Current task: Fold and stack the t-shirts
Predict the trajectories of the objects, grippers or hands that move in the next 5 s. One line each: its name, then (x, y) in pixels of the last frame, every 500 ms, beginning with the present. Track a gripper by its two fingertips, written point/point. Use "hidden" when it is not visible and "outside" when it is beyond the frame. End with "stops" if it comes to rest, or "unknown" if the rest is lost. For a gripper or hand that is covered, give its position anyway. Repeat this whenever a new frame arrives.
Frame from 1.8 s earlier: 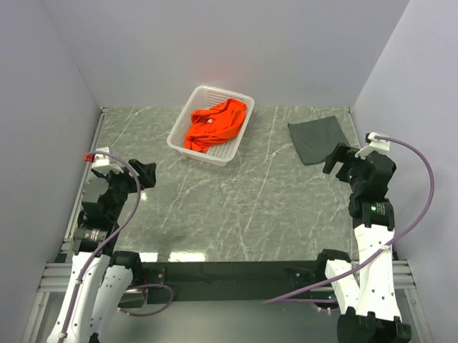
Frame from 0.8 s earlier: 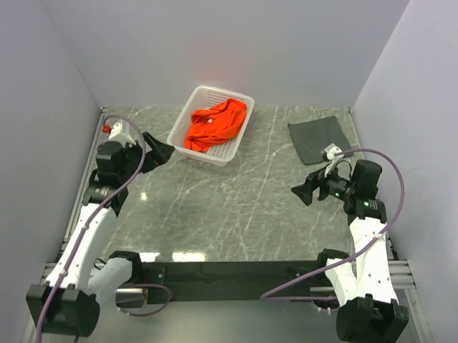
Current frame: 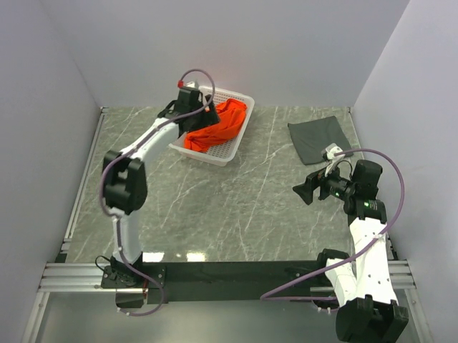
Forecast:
orange t-shirt: (216, 124) (216, 125) (225, 110) (241, 110) (250, 147) (254, 172) (247, 193) stops
white plastic basket: (211, 125) (211, 125) (211, 125) (211, 125) (211, 125) (211, 125) (211, 125) (211, 125) (212, 125) (208, 126) (166, 132)
robot's left gripper: (201, 126)/(219, 120) (215, 133)/(222, 131) (224, 86)/(224, 86) (240, 31)/(240, 31) (263, 80)/(263, 80) (258, 129)/(258, 129) (239, 152)/(255, 161) (190, 146)/(213, 140) (184, 152)/(197, 136) (191, 151)/(192, 149) (134, 163)/(134, 160)

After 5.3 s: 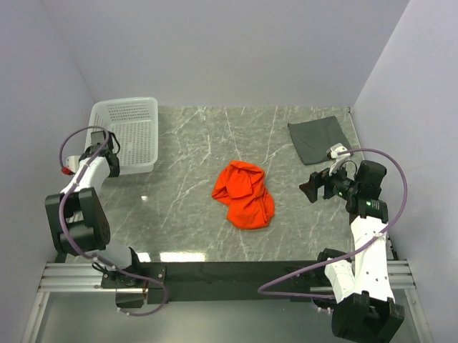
orange t-shirt: (245, 194) (245, 194) (245, 194) (245, 194) (245, 194) (245, 194) (244, 182) (226, 170) (191, 170) (189, 168) (187, 167)
robot's left gripper: (113, 171)/(113, 168) (105, 175)/(106, 159) (111, 152)/(122, 134) (193, 175)/(209, 174) (216, 185)/(229, 184) (228, 183)/(232, 183) (225, 167)/(225, 167) (194, 127)/(194, 127) (176, 108)/(176, 108) (177, 112)/(177, 112) (169, 105)/(169, 105)
robot's right gripper: (301, 185)/(319, 174) (301, 185)/(319, 174) (287, 196)/(300, 182) (263, 174)/(275, 164) (256, 176)/(268, 168) (258, 182)/(263, 179) (264, 169)/(264, 169) (286, 128)/(286, 128) (280, 148)/(285, 135) (234, 205)/(236, 186) (211, 203)/(214, 188)

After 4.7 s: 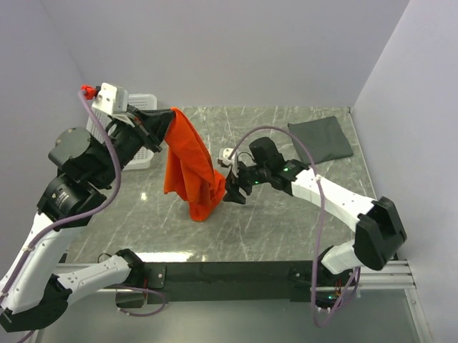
orange t-shirt: (192, 166) (185, 167) (178, 170) (185, 165) (207, 165) (228, 183) (224, 194) (227, 194) (224, 214) (223, 212) (223, 210)
robot's left gripper: (174, 110)/(174, 110) (167, 109)/(167, 109) (152, 114)/(152, 114) (144, 118)/(144, 118) (134, 126)/(134, 126) (129, 133)/(129, 133) (173, 159)/(173, 159) (153, 166)/(153, 166) (184, 155)/(184, 155) (185, 167)/(185, 167) (180, 165)/(180, 165)
robot's right gripper: (223, 200)/(225, 182) (202, 201)/(207, 186) (210, 193)/(212, 178) (211, 185)/(211, 185) (293, 132)/(293, 132) (310, 155)/(310, 155) (284, 172)/(284, 172) (298, 181)/(298, 181) (279, 167)/(283, 161) (280, 212)/(282, 198) (283, 237)/(283, 223)

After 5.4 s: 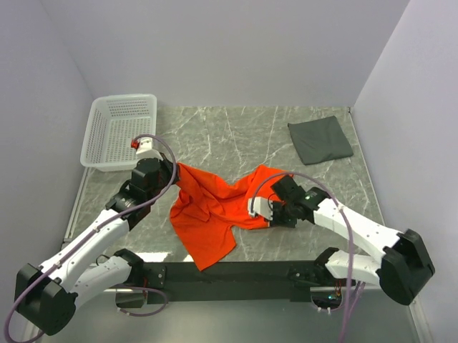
robot's left gripper: (177, 165)/(177, 165) (179, 166)/(179, 166) (178, 169)/(178, 169) (178, 170)/(178, 170) (178, 170)/(178, 170) (178, 171)/(178, 171) (178, 171)/(178, 171) (175, 172)/(175, 172) (170, 163)/(170, 163) (170, 169)/(170, 169) (166, 170)/(179, 164)
robot's right gripper: (279, 222)/(279, 222) (277, 184)/(284, 174) (263, 209)/(265, 196) (259, 206)/(261, 193) (262, 198)/(264, 191) (265, 192)/(267, 187) (259, 193)/(260, 190) (271, 180)/(271, 180) (293, 153)/(293, 153) (291, 173)/(291, 173) (285, 181)/(285, 181)

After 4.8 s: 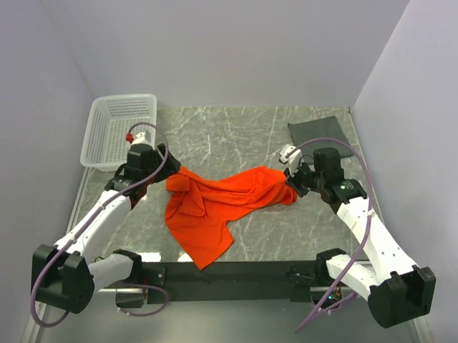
robot's left gripper: (165, 171)/(179, 164) (190, 204)/(200, 201) (199, 215)/(209, 212) (203, 208)/(211, 207) (201, 212)/(207, 211) (199, 210)/(209, 209) (177, 189)/(185, 182) (181, 190)/(188, 183) (189, 202)/(195, 199) (199, 216)/(206, 214) (204, 211)/(204, 211)

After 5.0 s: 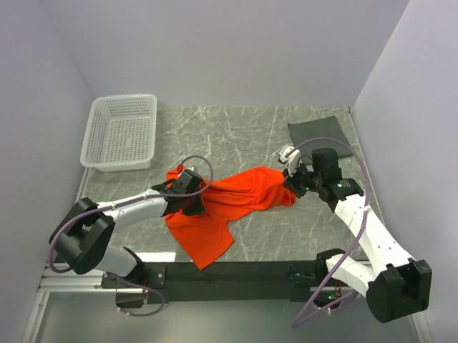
orange t-shirt: (220, 207) (220, 207) (220, 186) (240, 181) (232, 190) (231, 197) (230, 199) (230, 192) (230, 185) stops
robot's left gripper: (204, 211)/(204, 211) (198, 189)/(198, 189) (151, 131)/(151, 131) (78, 114)/(78, 114) (151, 81)/(151, 81) (194, 135)/(194, 135) (184, 122)/(184, 122) (184, 113)/(184, 113) (183, 106)/(199, 100) (166, 176)/(180, 168) (159, 226)/(170, 213)
robot's right gripper: (283, 184)/(283, 184) (284, 183)/(284, 183) (311, 133)/(311, 133) (389, 118)/(389, 118) (338, 115)/(338, 115) (300, 154)/(300, 154) (300, 141)/(300, 141) (300, 132)/(300, 132) (295, 138)/(305, 133) (303, 225)/(305, 212) (307, 232)/(307, 219)

